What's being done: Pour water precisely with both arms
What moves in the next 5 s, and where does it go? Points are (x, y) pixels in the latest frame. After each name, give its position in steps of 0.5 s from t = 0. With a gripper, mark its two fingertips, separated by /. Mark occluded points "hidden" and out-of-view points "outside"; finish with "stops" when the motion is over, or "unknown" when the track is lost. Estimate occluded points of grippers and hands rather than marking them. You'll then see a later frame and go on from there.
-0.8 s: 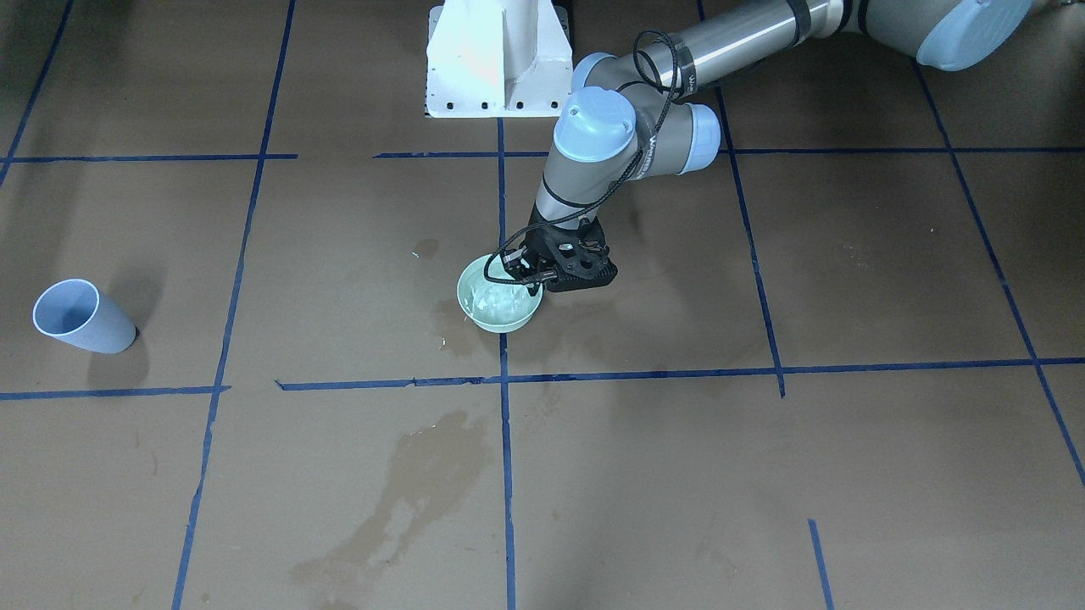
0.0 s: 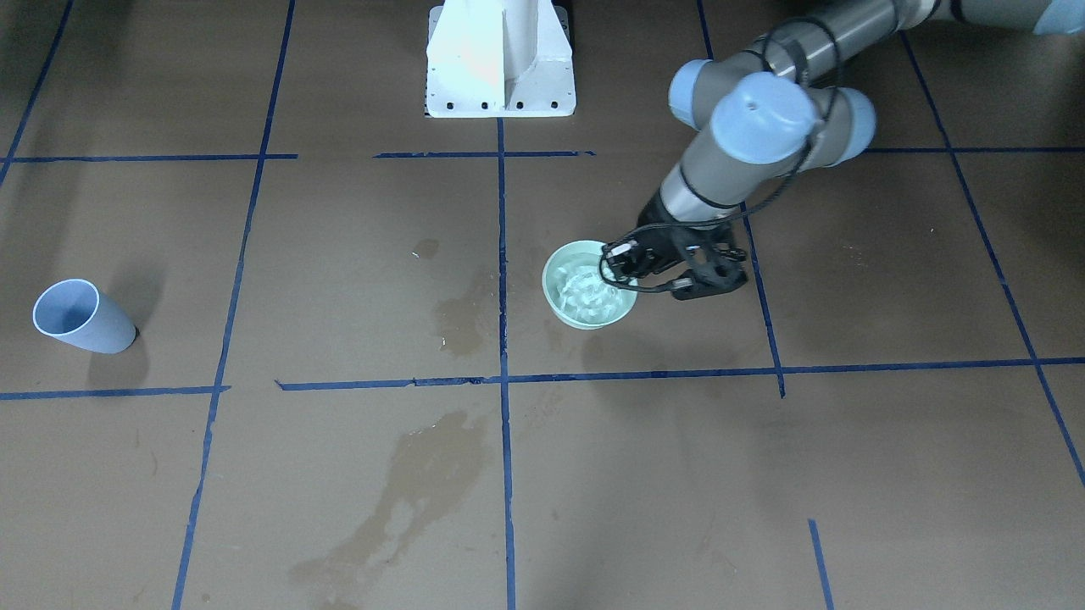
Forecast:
pale green bowl: (588, 285) (718, 271) (848, 258) (936, 252) (937, 262) (924, 270) (907, 275) (901, 276) stops
robot's left gripper: (619, 285)/(617, 285) (765, 277)/(763, 278) (918, 267)/(916, 266) (968, 257)/(966, 257) (969, 265)/(967, 265) (941, 279)/(940, 279) (928, 279)/(926, 278) (928, 279)/(916, 278) (939, 280)/(911, 279) (1015, 284)/(961, 276) outside/(1064, 246)

